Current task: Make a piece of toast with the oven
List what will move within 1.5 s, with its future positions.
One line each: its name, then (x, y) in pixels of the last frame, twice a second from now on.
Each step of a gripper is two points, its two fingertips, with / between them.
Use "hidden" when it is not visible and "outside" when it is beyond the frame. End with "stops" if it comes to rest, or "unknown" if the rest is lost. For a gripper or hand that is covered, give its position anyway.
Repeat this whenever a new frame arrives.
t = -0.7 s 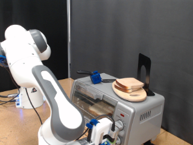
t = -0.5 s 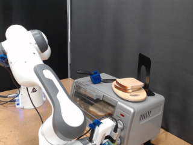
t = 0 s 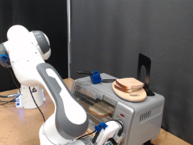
gripper: (113, 140)/(113, 140) (114, 141)/(114, 141) (114, 144)/(113, 141) outside/(106, 137)

